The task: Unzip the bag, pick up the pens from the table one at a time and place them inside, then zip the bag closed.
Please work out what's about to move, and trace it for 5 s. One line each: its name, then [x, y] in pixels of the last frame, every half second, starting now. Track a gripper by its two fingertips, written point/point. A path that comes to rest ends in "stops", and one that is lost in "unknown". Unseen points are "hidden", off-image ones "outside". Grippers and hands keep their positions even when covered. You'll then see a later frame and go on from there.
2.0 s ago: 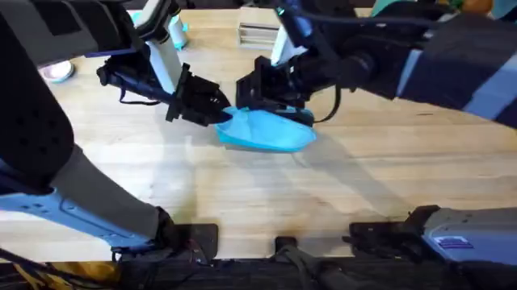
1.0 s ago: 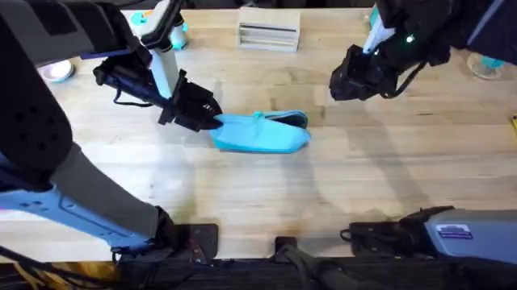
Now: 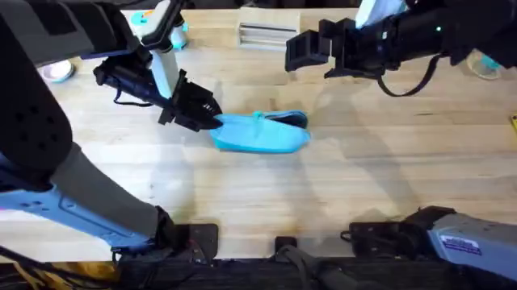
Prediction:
robot's left gripper: [224, 120]/[224, 120] [227, 104]/[221, 136] [208, 78]/[203, 113] [200, 75]/[195, 110] stops
robot's right gripper: [290, 65]/[326, 71] [272, 80]/[309, 79] [247, 94]/[281, 80] [234, 123]/[260, 99] [234, 134]/[254, 103] [238, 135]/[255, 108] [241, 130]/[252, 113] [249, 123]/[249, 123] [247, 119]/[247, 119] [259, 99]/[263, 93] [256, 130]/[279, 95]

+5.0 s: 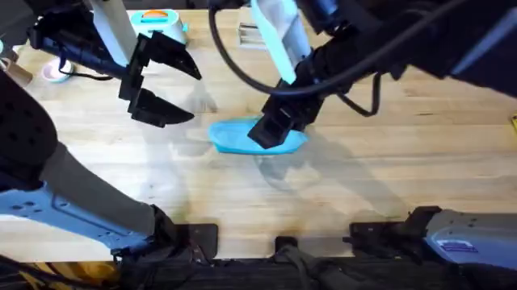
robot's left gripper: [200, 76]/[195, 111] [200, 76]/[195, 111] [200, 76]/[195, 111] [200, 76]/[195, 111] [200, 76]/[195, 111] [210, 83]/[203, 118] [220, 110]/[214, 143] [230, 108]/[225, 140] [229, 122]/[229, 122] [232, 120]/[232, 120] [232, 120]/[232, 120]
robot's right gripper: [256, 130]/[279, 95] [250, 145]/[269, 113] [252, 136]/[261, 121] [258, 128]/[258, 128] [256, 121]/[256, 121] [257, 120]/[257, 120] [257, 120]/[257, 120] [257, 119]/[257, 119] [264, 116]/[264, 116] [304, 102]/[304, 102] [322, 107]/[322, 107]

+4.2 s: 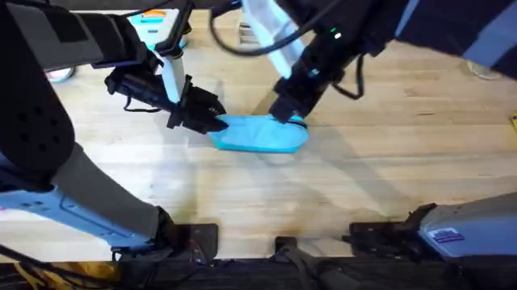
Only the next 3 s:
robot's left gripper: [229, 122]/[229, 122] [232, 119]/[232, 119] [232, 120]/[232, 120] [232, 120]/[232, 120] [231, 120]/[231, 121] [231, 120]/[231, 121] [231, 106]/[228, 137]
robot's right gripper: [281, 114]/[281, 114] [317, 97]/[317, 97] [325, 123]/[325, 123] [323, 133]/[323, 133] [317, 100]/[344, 96] [321, 65]/[361, 51] [326, 62]/[370, 45]

